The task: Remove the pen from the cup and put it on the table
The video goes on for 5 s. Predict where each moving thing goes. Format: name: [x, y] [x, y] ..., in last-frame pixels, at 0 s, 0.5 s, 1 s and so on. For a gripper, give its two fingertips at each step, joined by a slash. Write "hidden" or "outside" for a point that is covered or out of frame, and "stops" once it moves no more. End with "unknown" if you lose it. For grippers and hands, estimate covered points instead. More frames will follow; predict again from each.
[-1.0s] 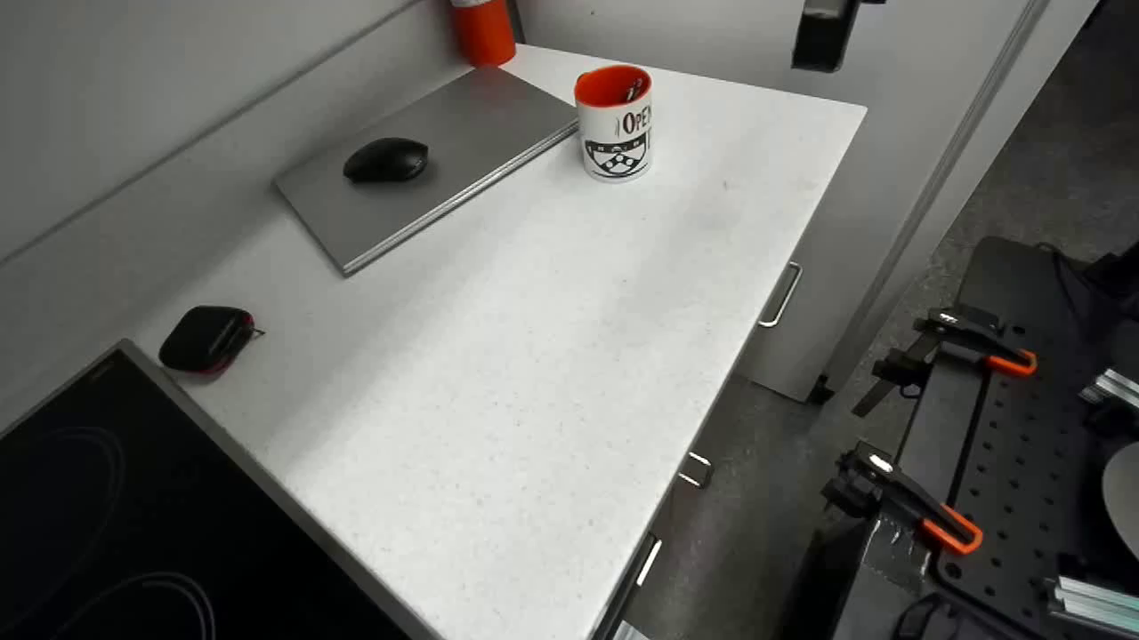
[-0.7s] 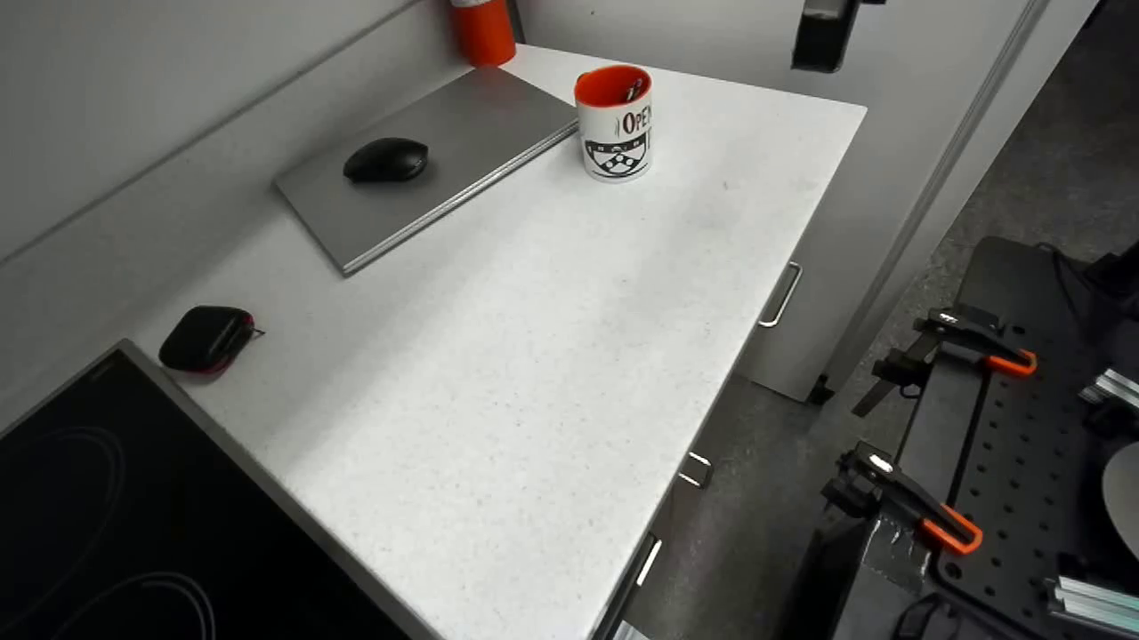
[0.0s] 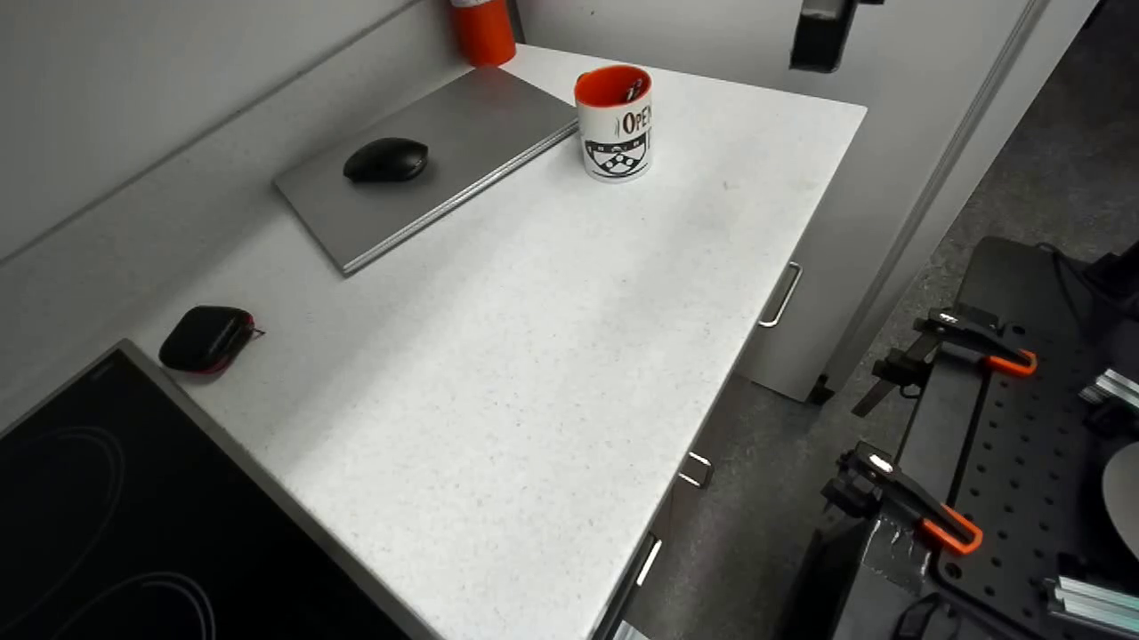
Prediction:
black robot gripper: [813, 68]/[863, 0] [673, 136]/[747, 72] [630, 169]/[707, 112] [622, 141]/[705, 99] [609, 108]/[697, 75] [604, 95]/[693, 65] [600, 97]/[689, 69] [596, 103]/[670, 86] [608, 107]/[649, 99] [624, 102]/[633, 100] [623, 92]/[632, 91]

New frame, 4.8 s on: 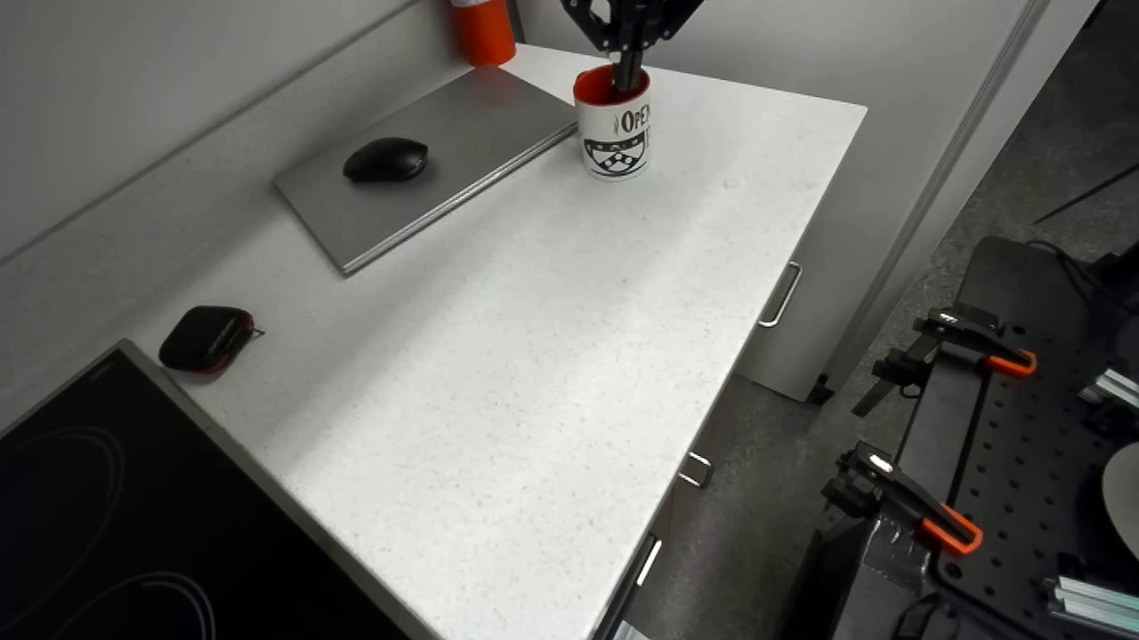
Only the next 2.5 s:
black pen: [612, 116] hidden hidden [515, 125] [518, 185] [521, 242]
black robot gripper: [623, 92]/[632, 91] outside outside [559, 111]/[570, 107] [559, 170]/[570, 165] [559, 226]/[571, 219]

